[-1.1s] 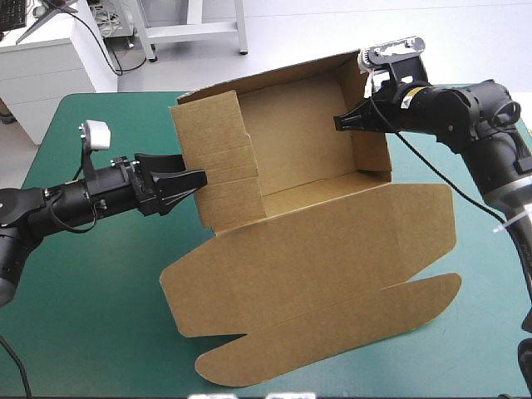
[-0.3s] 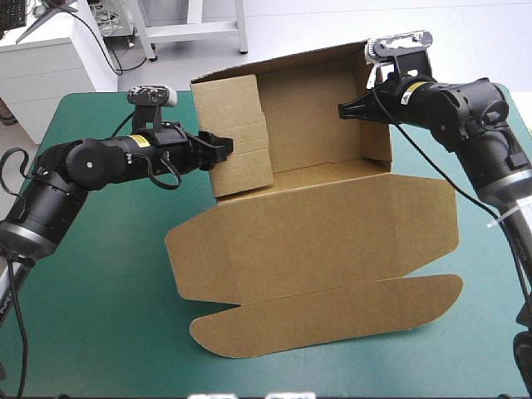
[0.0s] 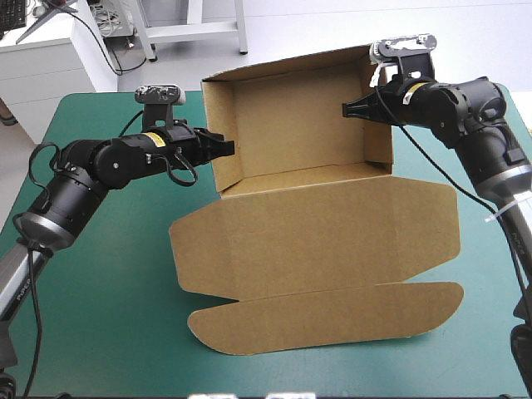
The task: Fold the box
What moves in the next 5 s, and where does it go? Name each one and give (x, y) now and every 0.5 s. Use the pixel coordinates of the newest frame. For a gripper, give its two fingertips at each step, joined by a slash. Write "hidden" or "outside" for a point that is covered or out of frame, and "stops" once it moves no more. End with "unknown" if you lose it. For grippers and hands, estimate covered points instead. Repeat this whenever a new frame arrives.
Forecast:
brown cardboard box: (312, 208) (306, 227) (297, 259) (290, 280) (288, 279) (286, 279) (286, 279) (286, 279) (286, 279) (285, 281) (337, 267)
left gripper: (224, 141)/(217, 143) (224, 154)/(217, 156) (223, 181)/(216, 181) (223, 198)/(216, 198) (228, 189)/(213, 188) (222, 166)/(195, 164) (189, 150)/(169, 143) (160, 250)/(148, 231) (152, 315)/(138, 294) (152, 317)/(141, 298) (152, 316)/(141, 297)
right gripper: (368, 111)/(376, 111) (367, 130)/(375, 130) (358, 167)/(365, 166) (352, 192)/(359, 191) (340, 195)/(359, 192) (330, 187)/(362, 184) (348, 164)/(367, 169) (347, 165)/(364, 170) (335, 188)/(370, 179) (345, 198)/(354, 195) (375, 165)/(383, 164)

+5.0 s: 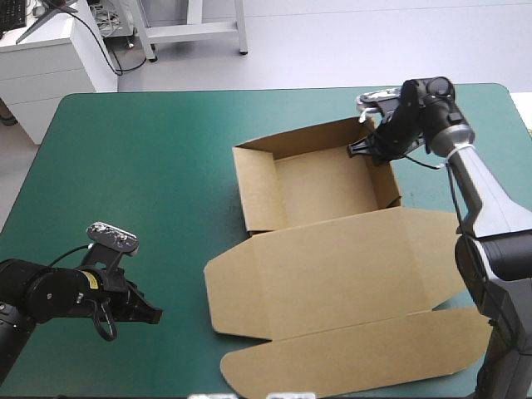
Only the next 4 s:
brown cardboard box: (338, 267) (414, 236) (441, 231) (446, 225) stops
left gripper: (152, 316)/(141, 297) (152, 316)/(141, 297) (152, 316)/(141, 297) (152, 316)/(141, 297) (144, 327)/(132, 299) (135, 339)/(124, 302) (127, 350)/(115, 305) (141, 370)/(130, 329) (151, 375)/(141, 337)
right gripper: (376, 165)/(383, 163) (482, 153)/(490, 152) (521, 166)/(529, 166) (511, 148)/(530, 152) (485, 176)/(504, 171) (459, 204)/(476, 192) (433, 232)/(448, 213) (423, 336)/(441, 300) (414, 370)/(434, 330)

